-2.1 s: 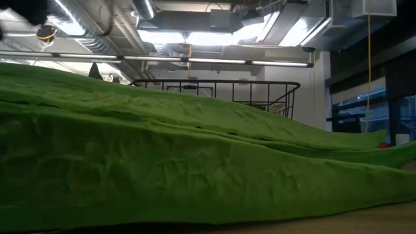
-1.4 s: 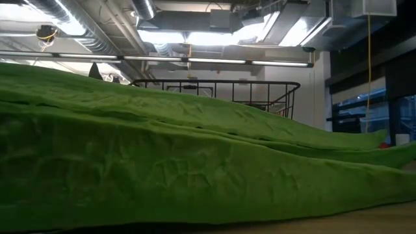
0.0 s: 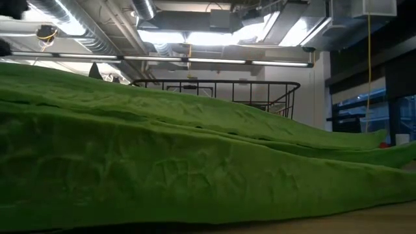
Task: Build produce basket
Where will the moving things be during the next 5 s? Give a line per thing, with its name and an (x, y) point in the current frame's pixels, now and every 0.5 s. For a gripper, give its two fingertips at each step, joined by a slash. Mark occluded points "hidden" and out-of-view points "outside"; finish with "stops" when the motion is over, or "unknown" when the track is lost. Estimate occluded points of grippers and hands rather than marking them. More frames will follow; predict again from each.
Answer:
yellow star fruit: hidden hidden hidden hidden hidden hidden hidden hidden (68, 37) (155, 8) (183, 44)
robot's left gripper: outside (22, 106)/(10, 104) (16, 112)/(9, 109) (18, 112)/(12, 110) (15, 113)/(5, 110) (19, 113)/(14, 110) (19, 112)/(16, 111) (22, 110)/(22, 110) outside outside (183, 31)/(183, 31)
robot's right gripper: outside outside outside (230, 0)/(244, 16) (228, 18)/(243, 32) (226, 15)/(241, 30) (226, 15)/(242, 30) (232, 16)/(247, 32) (233, 14)/(248, 31) (229, 8)/(244, 27) (256, 37)/(262, 43)

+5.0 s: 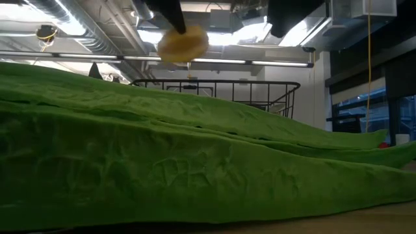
robot's left gripper: (183, 31)/(183, 31) (183, 55)/(183, 55) (142, 65)/(142, 63) (80, 27)/(71, 16) outside outside outside outside outside outside (13, 111)/outside
robot's right gripper: (256, 37)/(262, 43) (251, 37)/(261, 45) (250, 37)/(260, 45) (244, 32)/(255, 42) (240, 23)/(252, 37) (241, 24)/(253, 37) (240, 24)/(252, 37) (235, 19)/(248, 34) (226, 13)/(240, 29) stops

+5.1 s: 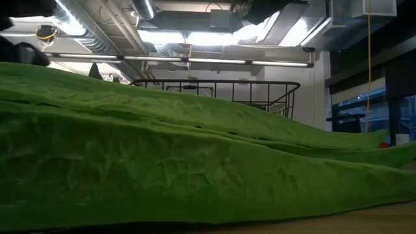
orange carrot with green leaves: hidden hidden hidden hidden (58, 65) (164, 4) (192, 29) (192, 36) (192, 43) (192, 47) hidden
robot's left gripper: (21, 108)/outside (69, 118)/(40, 112) (56, 175)/(24, 181) (46, 163)/(30, 164) (83, 79)/(72, 77) (178, 10)/(177, 11) (203, 38)/(203, 35) (200, 54)/(200, 51) (201, 53)/(201, 51) (201, 53)/(201, 51) (200, 56)/(200, 53)
robot's right gripper: (224, 12)/(239, 28) (222, 11)/(237, 27) (222, 11)/(237, 27) (222, 11)/(237, 27) (223, 11)/(238, 27) outside/(261, 9) outside outside outside stops

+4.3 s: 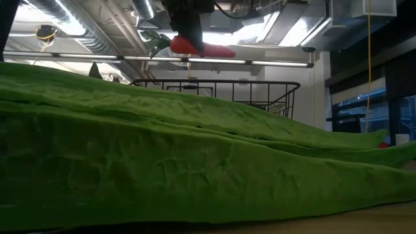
robot's left gripper: (201, 53)/(201, 51) (199, 57)/(199, 55) (201, 56)/(201, 52) (167, 57)/(165, 51) (117, 50)/(106, 43) (60, 74)/(44, 69) (77, 54)/(61, 51) (74, 27)/(53, 18) (89, 58)/(70, 46) (88, 63)/(69, 52) (88, 63)/(69, 52)
robot's right gripper: outside outside outside outside outside outside outside outside (192, 18)/(213, 34) (173, 144)/(195, 146) (209, 147)/(226, 147)

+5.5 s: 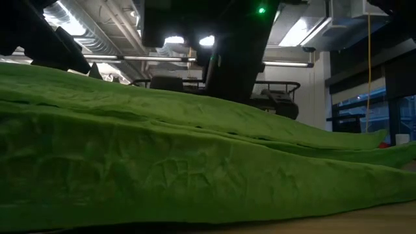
green corn in husk: (174, 151) (174, 151) (174, 151) (174, 151) (174, 151) (174, 151) (174, 151) (172, 161) (173, 161) (194, 149) (259, 128)
robot's right gripper: (198, 150)/(215, 151) (198, 153)/(214, 153) (197, 144)/(214, 145) (148, 55)/(169, 66) outside/(199, 25) (158, 15)/(161, 36) (151, 83)/(152, 90) (168, 169)/(164, 157) (153, 153)/(154, 150) (157, 122)/(157, 122) (246, 105)/(246, 105)

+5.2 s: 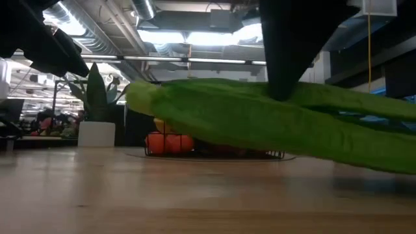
green corn in husk: (286, 122) (289, 79) (283, 14) (263, 34) (243, 54) (237, 77) (233, 90) (230, 96) stops
robot's right gripper: (263, 105)/(263, 105) (243, 58)/(243, 58) outside outside (224, 40)/(224, 40) (214, 71)/(214, 71) (208, 86)/(208, 86) (209, 90)/(209, 90) (207, 91)/(211, 90) (212, 73)/(218, 74) (212, 78)/(220, 76)

